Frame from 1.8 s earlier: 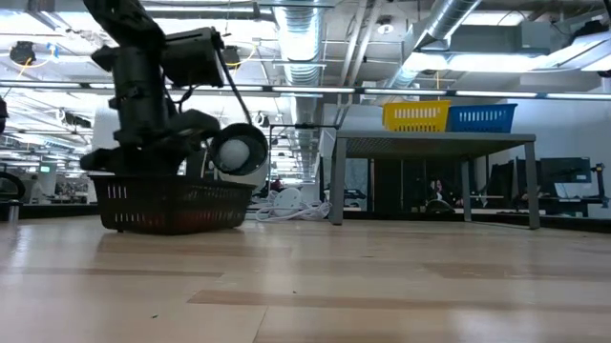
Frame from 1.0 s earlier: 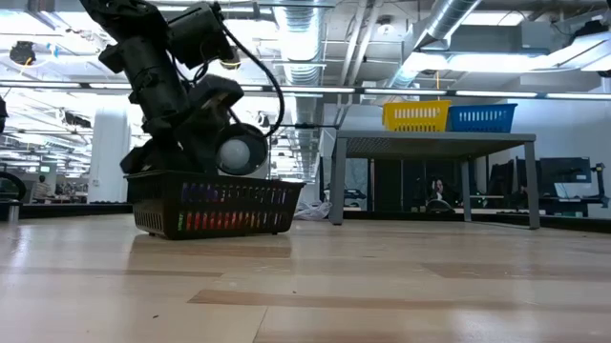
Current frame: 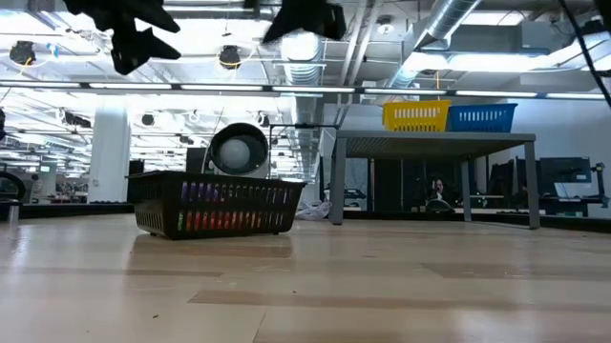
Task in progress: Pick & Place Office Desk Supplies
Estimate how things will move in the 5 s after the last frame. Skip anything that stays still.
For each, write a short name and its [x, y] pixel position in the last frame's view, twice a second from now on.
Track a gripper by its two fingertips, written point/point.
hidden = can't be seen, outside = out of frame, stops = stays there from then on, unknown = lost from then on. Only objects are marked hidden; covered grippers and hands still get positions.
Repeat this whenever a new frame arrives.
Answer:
black plastic basket with markers: [215, 204] [215, 204] [215, 204] [215, 204] [215, 204] [223, 199] [234, 192] [239, 173] [245, 104] [278, 50] [315, 62]
robot's left gripper: [181, 57]/[181, 33] [170, 82]/[170, 63] [173, 82]/[174, 64] [173, 83]/[174, 66] [174, 83]/[175, 66] [174, 82]/[175, 65] [173, 83]/[174, 66] [173, 83]/[174, 66] [169, 70]/[169, 51] outside [188, 1]/outside
robot's right gripper: [246, 11]/[264, 43] [248, 87]/[248, 103] [241, 134]/[234, 139] [258, 155]/[250, 158] [266, 176]/[254, 177] [274, 212]/[261, 210] [261, 241]/[255, 239] [247, 193]/[247, 193] [237, 120]/[237, 120] [252, 42]/[252, 42] [294, 57]/[294, 57]

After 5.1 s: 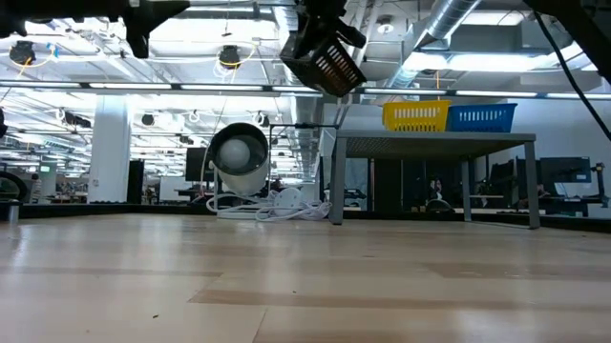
black plastic basket with markers: [323, 64] [333, 80] [339, 88] [344, 93] [347, 104] [347, 115] stops
robot's left gripper: [190, 3]/outside [195, 8]/outside [195, 8]/outside [195, 8]/outside [195, 9]/outside [195, 8]/outside [195, 8]/outside [195, 9]/outside [195, 9]/outside [194, 4]/outside [196, 19]/outside
robot's right gripper: [295, 61]/[295, 61] [307, 77]/[307, 77] [305, 95]/[305, 95] [315, 99]/[315, 99] [318, 107]/[318, 107] [313, 124]/[313, 124] [314, 123]/[314, 123] [321, 126]/[321, 126] stops

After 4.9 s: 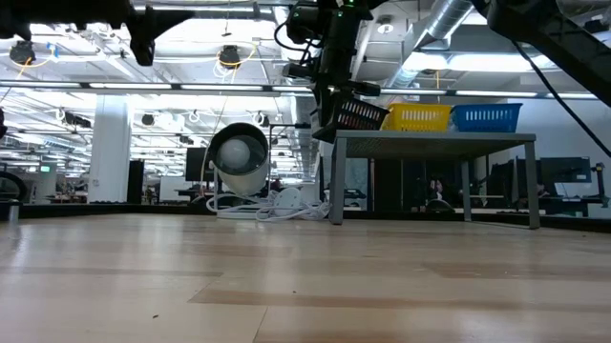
robot's right gripper: [322, 128]/[325, 128] [321, 131]/[330, 132] [319, 132]/[332, 134] [317, 129]/[330, 131] [320, 122]/[333, 125] [316, 115]/[329, 119] [318, 110]/[330, 114] [300, 82]/[305, 85] [291, 93]/[291, 93] [287, 111]/[287, 111] [295, 119]/[295, 119]

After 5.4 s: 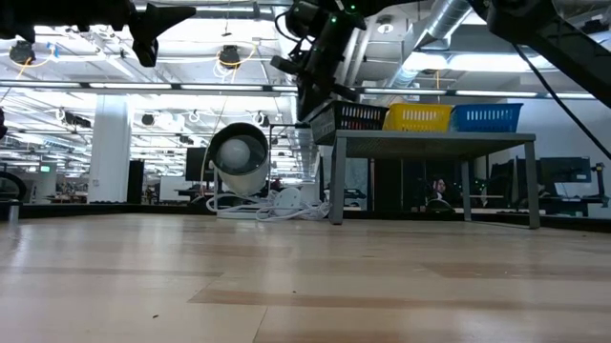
robot's left gripper: [196, 10]/outside [196, 10]/outside [196, 10]/outside [196, 10]/outside [196, 9]/outside [195, 11]/outside outside outside outside [187, 24]/[180, 9] [185, 54]/[178, 41]
robot's right gripper: [300, 121]/[300, 121] [305, 124]/[305, 124] [310, 125]/[310, 125] [316, 127]/[316, 127] [310, 125]/[310, 125] [305, 98]/[310, 100] outside outside outside outside/[511, 8] [512, 36]/[503, 46]

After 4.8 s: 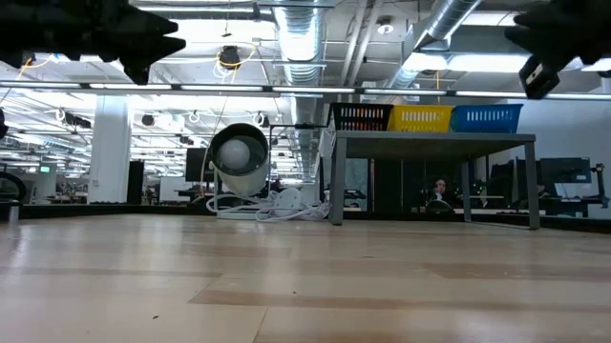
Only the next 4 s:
robot's left gripper: [186, 42]/[179, 27] [184, 60]/[177, 49] [182, 78]/[175, 68] [183, 82]/[179, 73] stops
robot's right gripper: [513, 23]/[505, 34] [514, 53]/[504, 63] [506, 67]/[497, 75] [507, 89]/[499, 99] stops

